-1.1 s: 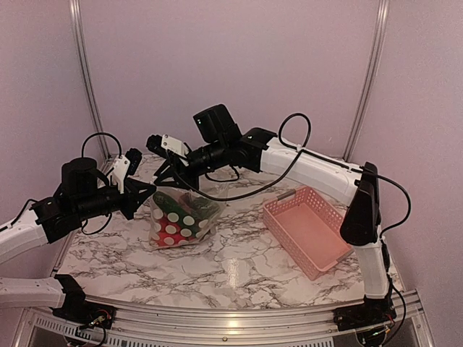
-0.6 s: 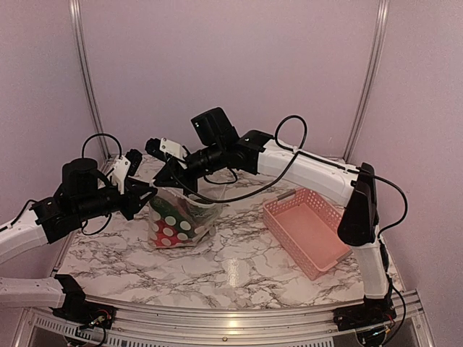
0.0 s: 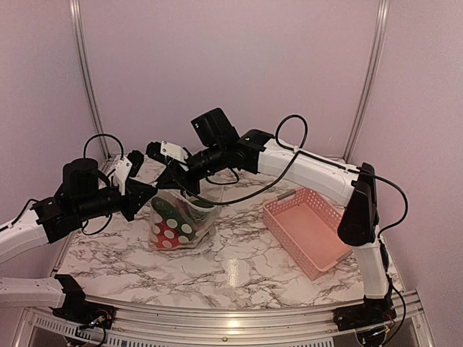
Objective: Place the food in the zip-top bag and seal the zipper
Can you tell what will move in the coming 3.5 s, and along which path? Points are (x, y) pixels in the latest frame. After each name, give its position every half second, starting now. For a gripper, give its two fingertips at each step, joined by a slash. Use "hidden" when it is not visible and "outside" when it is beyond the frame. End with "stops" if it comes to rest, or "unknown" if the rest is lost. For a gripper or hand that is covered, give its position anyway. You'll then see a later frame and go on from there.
clear polka-dot zip-top bag of food: (184, 216) (183, 216) (182, 215) (185, 212) (189, 209) (192, 208) (209, 191) (207, 199)
robot's left gripper: (155, 189)/(156, 190) (152, 191)/(152, 191) (140, 190)/(140, 190) (139, 188)/(139, 188) (141, 189)/(141, 189) (144, 190)/(144, 190) (163, 173)/(163, 173) (164, 175)/(166, 175)
robot's right gripper: (158, 187)/(158, 186) (159, 186)/(159, 185) (167, 184)/(167, 183) (192, 176)/(193, 175) (213, 175)/(214, 174) (232, 176)/(232, 175) (244, 160)/(244, 159) (245, 170)/(245, 169)

